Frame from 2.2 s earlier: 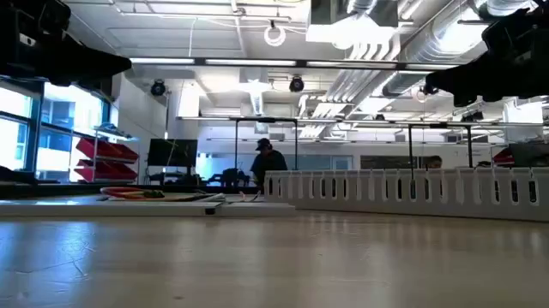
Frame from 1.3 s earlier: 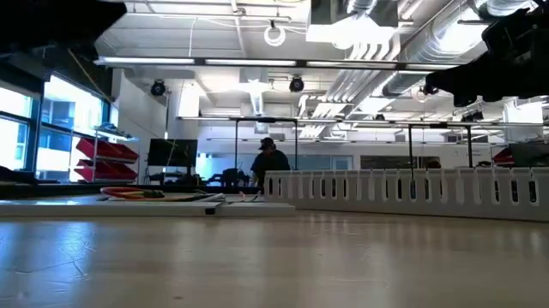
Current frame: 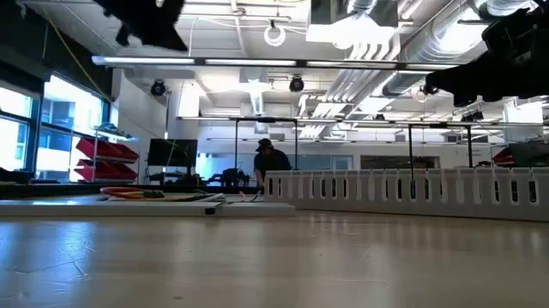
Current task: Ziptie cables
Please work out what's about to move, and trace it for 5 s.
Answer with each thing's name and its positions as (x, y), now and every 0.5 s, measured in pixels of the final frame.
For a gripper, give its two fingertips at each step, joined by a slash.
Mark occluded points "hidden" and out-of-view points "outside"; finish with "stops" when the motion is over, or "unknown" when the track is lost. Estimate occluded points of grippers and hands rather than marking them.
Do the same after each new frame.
multicolored cable bundle: (165, 195) (165, 195) (165, 195) (165, 195) (165, 195) (166, 194) (176, 164) (187, 126) (198, 89) (186, 110) (167, 147)
black zip tie: (218, 204) (218, 204) (218, 204) (218, 204) (218, 204) (219, 204) (215, 203) (210, 203) (205, 202) stops
left gripper: (186, 50)/(180, 48) (199, 101)/(196, 99) (186, 141)/(187, 138) (154, 178)/(165, 179) (136, 188)/(156, 190) (150, 193)/(159, 193) (174, 148)/(180, 146) (198, 90)/(204, 88) (222, 32)/(228, 29) (210, 56)/(216, 53) (189, 101)/(196, 99)

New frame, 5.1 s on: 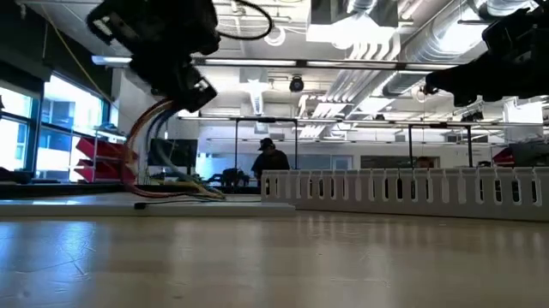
multicolored cable bundle: (163, 154) (156, 173) (149, 192) (149, 192) (149, 192) (149, 192) (149, 192) (149, 192) (149, 192) (144, 193) (143, 193)
gray slotted wire duct: (407, 192) (407, 192) (407, 192) (407, 192) (414, 183) (373, 172) (338, 177) (326, 187) stops
left gripper: (185, 110)/(192, 108) (173, 118)/(186, 122) (160, 126)/(180, 136) (274, 177)/(287, 171) (287, 177)/(294, 172) (267, 160)/(271, 156) (241, 168)/(245, 165) (215, 181)/(220, 178) (143, 162)/(169, 168) (120, 190)/(149, 190) (80, 194)/(118, 194)

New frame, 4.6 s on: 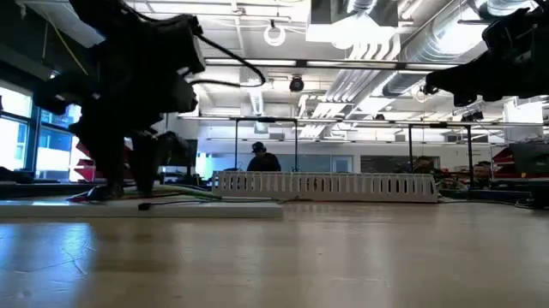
multicolored cable bundle: (143, 193) (143, 193) (151, 192) (190, 150) (228, 107) (284, 139) (334, 180) (353, 197) stops
flat gray duct cover: (132, 210) (132, 210) (148, 210) (153, 210) (158, 210) (153, 209) (147, 209) stops
black zip tie: (208, 202) (208, 202) (220, 201) (214, 201) (208, 201) (205, 201) (199, 200) stops
left gripper: (116, 196)/(145, 195) (71, 193)/(112, 193) (122, 203)/(137, 201) (199, 109)/(210, 106) (276, 15)/(283, 10) (346, 44)/(351, 30) (391, 80)/(392, 54) (309, 121)/(307, 101) (187, 161)/(190, 154) (136, 175)/(148, 180) (97, 190)/(119, 190)

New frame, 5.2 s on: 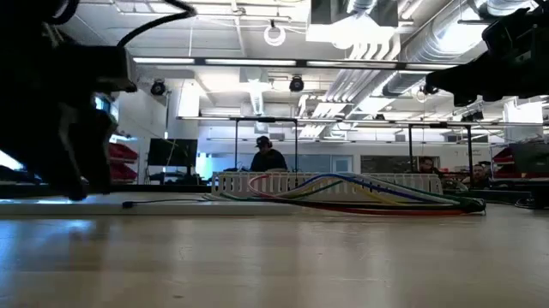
flat gray duct cover: (144, 209) (147, 208) (148, 208) (149, 209) (151, 210) (116, 214) (69, 216) (30, 205) (32, 204) stops
black zip tie: (197, 200) (201, 200) (204, 200) (205, 200) (207, 200) (197, 199) (221, 200) stops
left gripper: (78, 200)/(103, 194) (116, 211)/(127, 203) (129, 210)/(133, 206) (120, 213)/(126, 209) (112, 216)/(120, 212) (101, 208)/(109, 205) (0, 125)/(10, 117) (0, 141)/(2, 134) (48, 153)/(52, 148) (97, 165)/(102, 161) (192, 118)/(196, 114)

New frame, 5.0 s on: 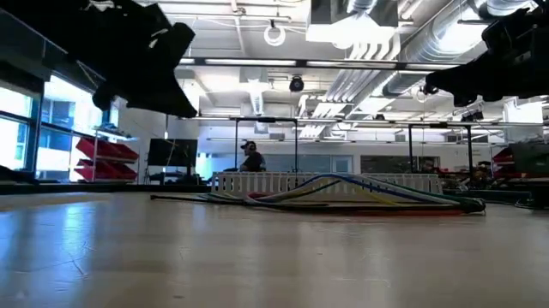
black zip tie: (223, 201) (223, 201) (224, 201) (225, 202) (214, 191) (205, 185) (200, 201) (201, 204) stops
left gripper: (192, 118)/(196, 114) (175, 152)/(181, 149) (166, 176)/(172, 174) (156, 200)/(162, 199) (147, 165)/(152, 163) (132, 142)/(137, 140) (98, 173)/(104, 171) (122, 206)/(129, 203) (164, 187)/(170, 184) (205, 157)/(212, 153) (243, 131)/(249, 127)
right gripper: (425, 80)/(427, 77) (424, 71)/(425, 68) (425, 77)/(426, 73) (425, 82)/(427, 79) (425, 86)/(427, 83) (424, 91)/(427, 86) (421, 99)/(424, 88) (422, 99)/(424, 88) (438, 127)/(432, 120) (458, 162)/(442, 160) (466, 184)/(444, 185)

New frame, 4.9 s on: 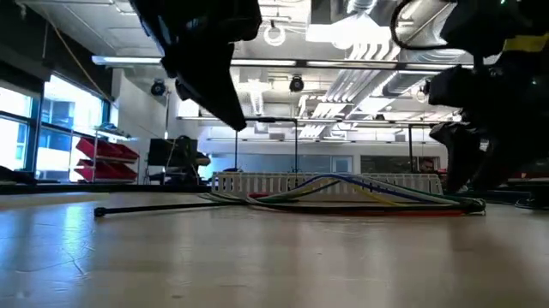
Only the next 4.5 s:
multicolored cable bundle: (353, 197) (331, 169) (304, 120) (289, 126) (285, 178) (283, 199) (287, 196) (300, 157) (309, 134) (311, 133)
black zip tie: (206, 205) (194, 203) (193, 203) (190, 204) (180, 206) stops
left gripper: (238, 132)/(245, 127) (260, 126)/(266, 123) (287, 59)/(291, 55) (307, 21)/(311, 16) (320, 29)/(325, 24) (321, 44)/(326, 40) (315, 61)/(319, 56) (332, 71)/(337, 66) (333, 102)/(368, 81) (319, 105)/(349, 87)
right gripper: (474, 190)/(449, 192) (435, 159)/(424, 156) (383, 75)/(379, 71) (356, 61)/(356, 56) (353, 116)/(358, 110) (350, 178)/(344, 167) (352, 203)/(344, 194) (364, 136)/(361, 129) (378, 91)/(376, 84) (385, 93)/(383, 86)

